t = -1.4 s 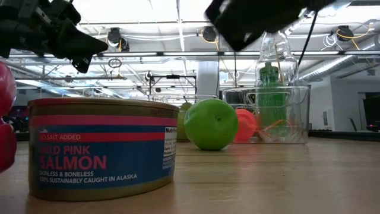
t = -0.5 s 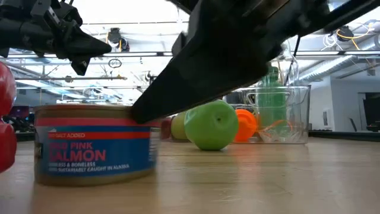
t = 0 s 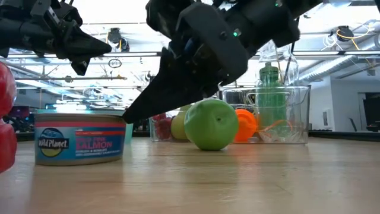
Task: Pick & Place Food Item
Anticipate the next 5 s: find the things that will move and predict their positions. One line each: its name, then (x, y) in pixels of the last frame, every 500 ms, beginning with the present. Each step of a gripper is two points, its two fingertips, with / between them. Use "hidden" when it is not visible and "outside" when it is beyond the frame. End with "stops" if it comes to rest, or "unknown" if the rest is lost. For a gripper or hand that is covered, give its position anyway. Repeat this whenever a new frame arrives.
blue Wild Planet salmon can: (80, 140) (79, 139) (77, 139) (75, 138) (77, 136) (77, 136) (96, 136) (116, 136) (129, 136) stops
robot's left gripper: (111, 47)/(111, 46) (111, 51)/(110, 50) (111, 51)/(111, 50) (114, 58)/(114, 57) (95, 64)/(94, 64) (69, 92)/(69, 92) (50, 138)/(49, 138) (85, 132)/(85, 132) (104, 120)/(104, 120) (110, 117)/(110, 116) (114, 113)/(114, 113)
robot's right gripper: (124, 110)/(124, 110) (105, 24)/(105, 24) (66, 80)/(66, 80) (61, 111)/(61, 111) (87, 119)/(87, 119) (121, 61)/(121, 61) (160, 57)/(160, 57) (161, 68)/(161, 68) (139, 72)/(139, 71) (140, 104)/(138, 100) (140, 123)/(138, 117)

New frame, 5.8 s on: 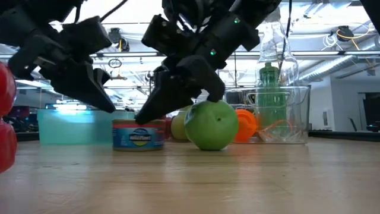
blue Wild Planet salmon can: (139, 136) (141, 133) (137, 125) (129, 120) (124, 118) (123, 120) (123, 122) (117, 104) (109, 74) (105, 53) (109, 80)
robot's left gripper: (114, 110)/(114, 110) (123, 95)/(119, 97) (114, 97)/(99, 103) (120, 95)/(95, 113) (126, 110)/(102, 127) (129, 136)/(108, 151) (140, 119)/(121, 129) (137, 123)/(126, 126) (122, 73)/(114, 73) (109, 47)/(109, 52) (117, 86)/(116, 94)
robot's right gripper: (146, 131)/(146, 131) (135, 111)/(135, 111) (130, 96)/(130, 96) (131, 95)/(131, 95) (120, 74)/(120, 74) (126, 83)/(126, 83) (133, 90)/(133, 90) (134, 91)/(134, 91) outside outside outside

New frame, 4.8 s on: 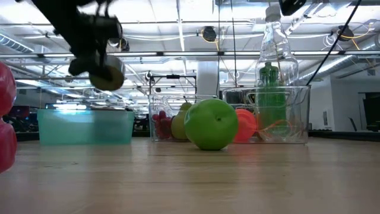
blue Wild Planet salmon can: (107, 73) (112, 91) (113, 94) (114, 97) (111, 97) (108, 95) (105, 94) (102, 93) (99, 92) (97, 91) (96, 90)
robot's left gripper: (114, 72)/(113, 80) (119, 89)/(117, 99) (119, 89)/(116, 99) (117, 102)/(113, 112) (116, 98)/(107, 116) (112, 99)/(103, 114) (110, 97)/(100, 112) (108, 99)/(95, 115) (107, 97)/(92, 115) (104, 94)/(88, 110) (102, 96)/(84, 111)

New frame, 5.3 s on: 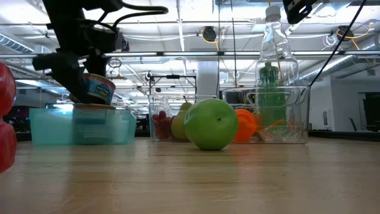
robot's left gripper: (102, 92)/(83, 105) (102, 92)/(83, 103) (109, 60)/(92, 68) outside outside outside outside (0, 127)/outside outside outside (72, 10)/(71, 10)

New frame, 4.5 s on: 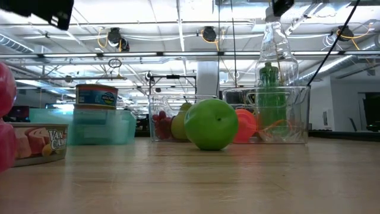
green apple: (211, 124) (211, 124) (211, 124) (211, 124) (204, 106) (197, 88) (193, 77) hidden hidden hidden hidden
robot's left gripper: outside (72, 10)/(71, 10) (70, 18)/(68, 17) stops
robot's right gripper: outside outside (182, 44)/(173, 52) (206, 88)/(197, 89) (213, 134)/(201, 127) (206, 132)/(198, 128) outside/(169, 12) outside outside outside outside

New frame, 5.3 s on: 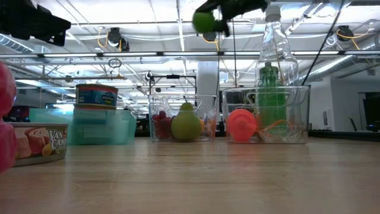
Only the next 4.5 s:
green apple: (204, 21) (188, 53) (177, 79) (174, 102) (169, 122) stops
robot's right gripper: (199, 6)/(203, 22) (171, 40)/(175, 50) (169, 78)/(171, 82) (169, 80)/(173, 84) outside outside outside outside outside outside

